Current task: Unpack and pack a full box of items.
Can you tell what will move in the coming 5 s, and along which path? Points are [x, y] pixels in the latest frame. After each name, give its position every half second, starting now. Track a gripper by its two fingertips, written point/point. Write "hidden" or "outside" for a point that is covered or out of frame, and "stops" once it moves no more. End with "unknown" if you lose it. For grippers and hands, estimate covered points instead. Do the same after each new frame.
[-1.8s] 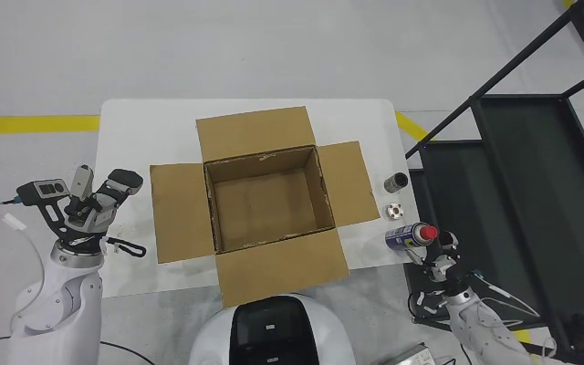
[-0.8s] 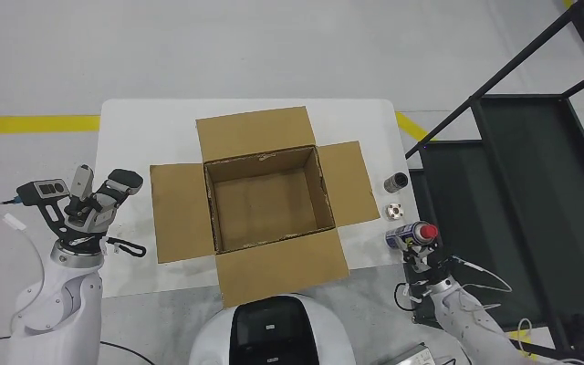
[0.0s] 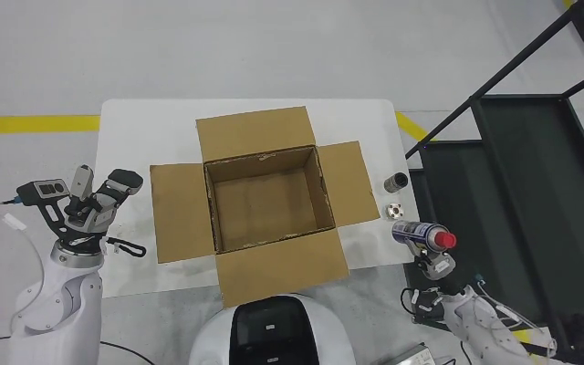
blue spray can with red cap: [423, 235] [409, 227] [395, 219] [381, 211] [374, 207] [346, 198] [318, 197] [313, 197] [304, 189] [291, 180] [288, 178]
robot's right gripper: [405, 238]/[425, 223] [405, 230]/[425, 216] [395, 221]/[416, 206] [358, 215]/[380, 196] [357, 214]/[380, 195] [328, 205]/[346, 181] [301, 208]/[310, 184] [301, 208]/[310, 184] [298, 202]/[305, 175] [283, 197]/[285, 168] [283, 196]/[286, 167]

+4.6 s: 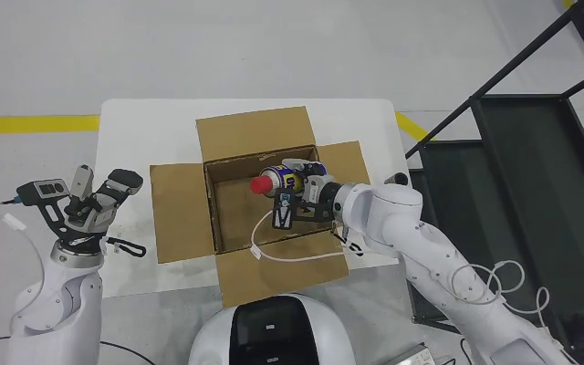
blue spray can with red cap: [288, 178] [288, 178] [284, 179] [277, 182] [269, 183] [267, 188] [262, 199] [264, 215] [266, 231] stops
robot's right gripper: [283, 195]/[286, 167] [283, 196]/[286, 167] [283, 196]/[286, 167] [278, 199]/[274, 173] [275, 201]/[270, 176] [273, 205]/[268, 176] [262, 222]/[251, 166] [277, 226]/[277, 161] [284, 222]/[289, 156] [291, 216]/[299, 153] [360, 194]/[388, 152]

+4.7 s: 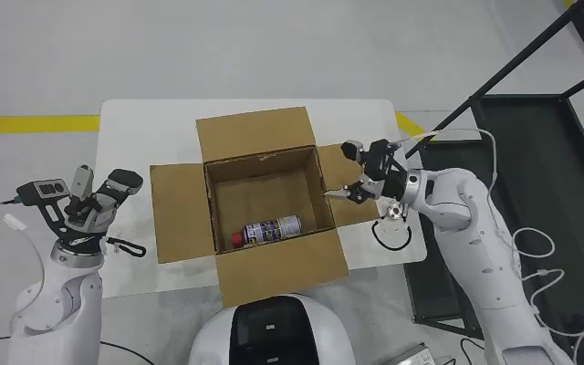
robot's right gripper: [323, 200]/[340, 146] [367, 194]/[397, 154] [366, 194]/[397, 154] [388, 206]/[420, 175] [389, 210]/[423, 184] [384, 216]/[418, 190] [377, 226]/[407, 201] [375, 223]/[404, 201] [375, 218]/[403, 199] [385, 208]/[395, 201] [392, 207]/[402, 198]

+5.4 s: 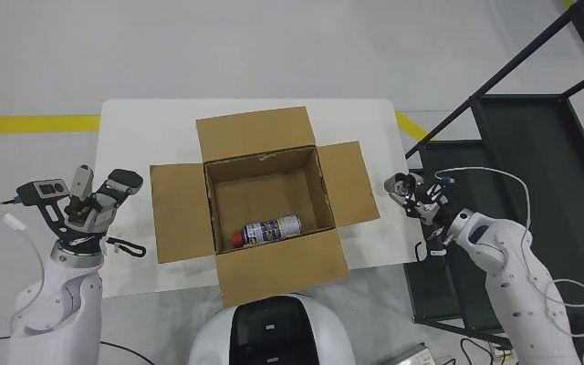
round silver metal flange: [401, 188] [389, 184] [388, 184] [356, 186] [323, 187] [296, 189] [286, 191] [276, 194] hidden hidden hidden
robot's right gripper: [388, 194]/[399, 182] [375, 190]/[386, 177] [374, 190]/[385, 177] [314, 199]/[320, 181] [296, 200]/[301, 181] [284, 200]/[287, 181] [268, 199]/[270, 181] [269, 207]/[270, 190] [269, 209]/[270, 193] [274, 226]/[273, 185] [277, 231]/[277, 175]

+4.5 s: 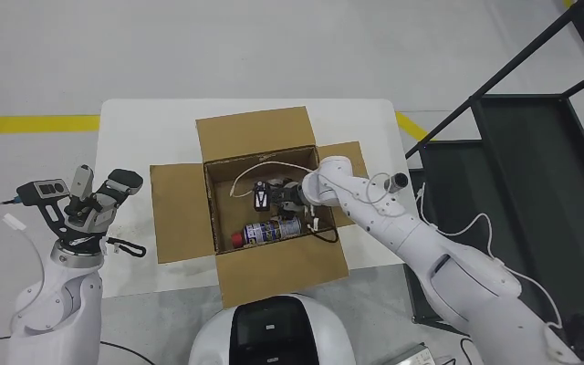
dark metal pipe sleeve: [395, 182] hidden hidden hidden hidden [395, 182] [395, 182] [396, 182] [398, 175] [391, 161] [369, 155]
robot's right gripper: [274, 226]/[273, 185] [277, 231]/[277, 175] [332, 207]/[355, 156] [335, 203]/[360, 153] [364, 190]/[392, 151] [384, 184]/[419, 165] [383, 186]/[417, 174] [378, 186]/[409, 175] [387, 179]/[398, 175] [384, 160]/[396, 152] [360, 163]/[371, 150]

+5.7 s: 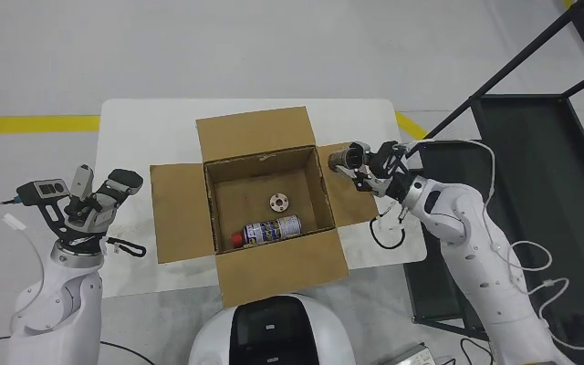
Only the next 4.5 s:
dark metal pipe sleeve: [345, 160] [290, 171] [290, 171] [258, 187] [255, 190] hidden hidden [256, 196] stops
robot's right gripper: [335, 168]/[345, 152] [281, 183]/[287, 166] [281, 183]/[287, 166] [253, 200]/[255, 181] [248, 205]/[250, 189] [248, 208]/[250, 192] [244, 217]/[248, 185] [240, 220]/[242, 165] [277, 222]/[284, 164] [280, 218]/[288, 160]

